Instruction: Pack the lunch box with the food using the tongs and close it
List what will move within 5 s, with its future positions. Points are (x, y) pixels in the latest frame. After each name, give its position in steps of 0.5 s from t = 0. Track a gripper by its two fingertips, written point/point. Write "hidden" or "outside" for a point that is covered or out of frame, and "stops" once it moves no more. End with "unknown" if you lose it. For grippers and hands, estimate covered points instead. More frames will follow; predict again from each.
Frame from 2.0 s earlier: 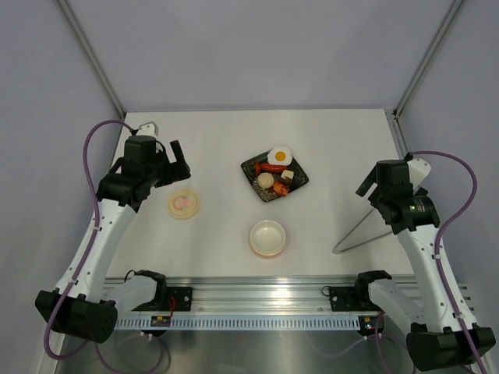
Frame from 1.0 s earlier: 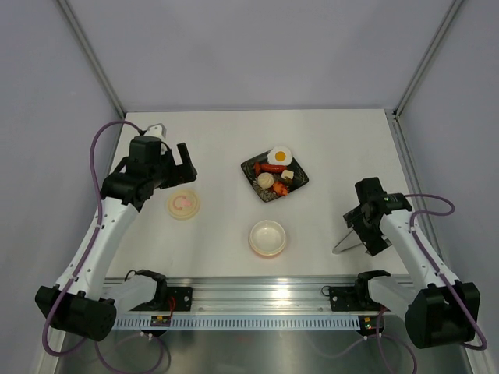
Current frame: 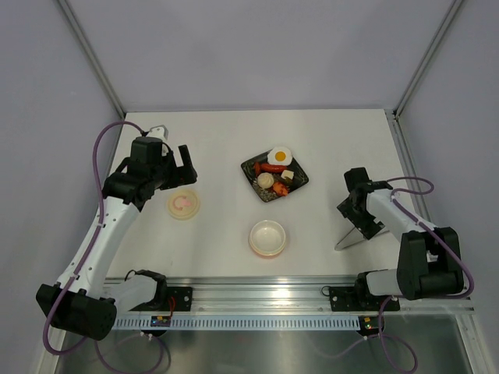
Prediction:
metal tongs: (366, 230) (352, 215) (338, 199) (337, 198) (337, 198) (338, 198) (339, 198) (334, 196) (328, 192) stops
robot's right gripper: (347, 217)/(366, 236) (337, 210)/(358, 224) (305, 190)/(328, 196) (320, 190)/(344, 202) (321, 197)/(339, 216) (320, 186)/(336, 204) (334, 201)/(346, 213) (320, 195)/(339, 200) (318, 197)/(342, 203) (317, 189)/(339, 199) (320, 188)/(339, 196)

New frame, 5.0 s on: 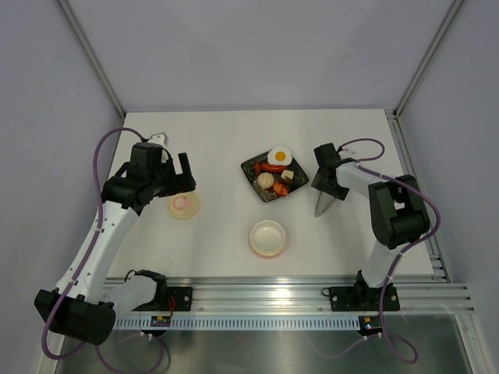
metal tongs: (328, 192) (328, 192) (328, 192) (325, 181) (320, 171) (310, 171) (309, 168) (305, 166) (303, 172) (300, 178) (300, 177)
robot's right gripper: (321, 188)/(338, 196) (321, 189)/(338, 195) (318, 189)/(338, 198) (328, 192)/(333, 194) (315, 177)/(322, 178) (305, 174)/(313, 176) (304, 172)/(314, 175) (300, 169)/(310, 172) (298, 175)/(307, 178) (295, 181)/(304, 185) (293, 179)/(301, 184)

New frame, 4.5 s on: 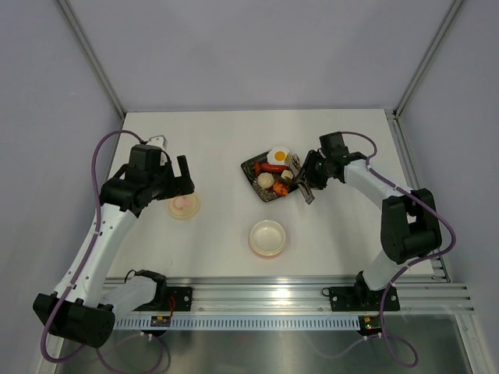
metal tongs: (300, 178) (300, 177) (299, 175) (299, 175) (301, 173) (304, 175) (304, 175) (303, 180) (301, 187) stops
toy fried egg: (279, 157) (279, 156) (278, 156) (278, 156) (279, 154) (283, 154) (281, 155) (277, 160) (276, 165) stops
robot's right gripper: (295, 181)/(304, 185) (293, 179)/(301, 184) (294, 178)/(302, 183) (296, 178)/(301, 182) (298, 175)/(302, 178) (301, 179)/(304, 182) (302, 176)/(306, 179) (300, 184)/(304, 186) (299, 189)/(301, 192) stops

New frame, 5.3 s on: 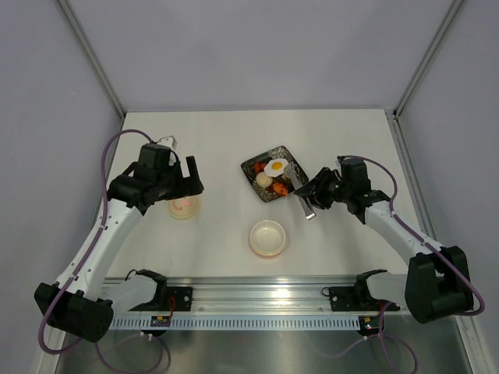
metal tongs: (299, 190) (297, 189) (294, 189) (292, 189) (292, 187) (295, 182) (304, 208) (307, 238) (307, 250) (306, 255) (301, 249)
toy fried egg: (277, 168) (276, 168) (276, 168) (276, 168) (278, 165) (278, 156) (280, 176) (278, 212) (274, 226) (272, 235) (266, 232)
robot's right gripper: (295, 192)/(300, 198) (293, 190)/(300, 198) (290, 189)/(296, 198) (289, 191)/(292, 197) (291, 192)/(291, 192) (293, 186)/(293, 186) (303, 214)/(303, 214) (307, 248)/(307, 248) (308, 257)/(308, 257) (308, 263)/(308, 263) (303, 257)/(303, 257)

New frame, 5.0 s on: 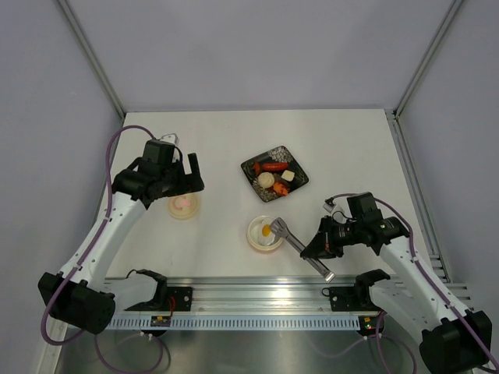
metal tongs: (301, 249) (297, 241) (294, 238) (292, 235) (294, 238) (297, 237) (298, 232) (296, 233) (296, 234) (297, 230) (298, 223)
toy fried egg: (266, 231) (264, 224) (261, 220) (258, 217) (261, 217) (261, 217) (261, 217) (260, 216) stops
round cream lunch box: (265, 234) (261, 225) (260, 223) (260, 220) (260, 220) stops
robot's right gripper: (303, 256)/(303, 256) (298, 248)/(298, 248) (296, 244)/(297, 245) (291, 240)/(292, 241) (294, 244)/(294, 245) (294, 243)/(299, 247) (298, 237)/(302, 239) (295, 238)/(298, 240) (294, 241)/(297, 243) (294, 235)/(302, 239) (297, 228)/(300, 229)

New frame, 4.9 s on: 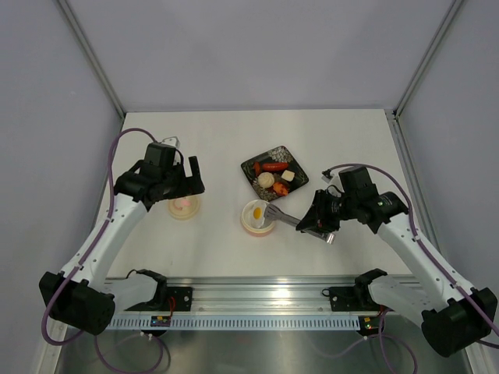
metal tongs: (299, 224) (294, 222) (295, 223) (297, 222) (298, 214) (287, 219) (286, 214) (286, 213) (286, 215) (285, 212) (292, 206)
robot's right gripper: (298, 228)/(301, 229) (294, 227)/(297, 228) (293, 228)/(296, 230) (293, 226)/(302, 229) (298, 220)/(299, 220) (287, 225)/(288, 225) (286, 222)/(286, 222) (286, 215)/(287, 215) (284, 226)/(285, 226) (284, 220)/(286, 220) (302, 204)/(303, 204)

